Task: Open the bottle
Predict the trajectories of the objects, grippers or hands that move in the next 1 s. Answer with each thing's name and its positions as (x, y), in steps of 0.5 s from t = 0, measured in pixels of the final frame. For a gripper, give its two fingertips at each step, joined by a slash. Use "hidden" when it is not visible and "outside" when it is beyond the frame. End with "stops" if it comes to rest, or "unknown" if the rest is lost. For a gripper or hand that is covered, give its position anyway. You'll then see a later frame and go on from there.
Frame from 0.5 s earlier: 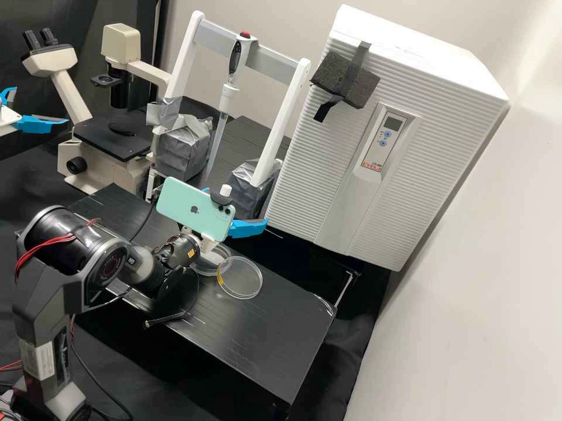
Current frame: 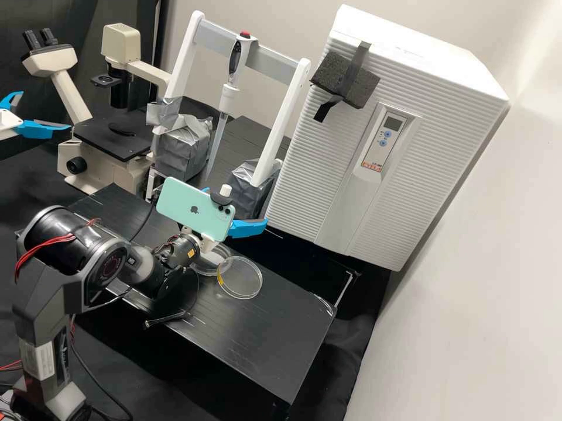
robot's left gripper: (65, 131)/(12, 100) (48, 164)/(22, 128) (41, 199)/(35, 156)

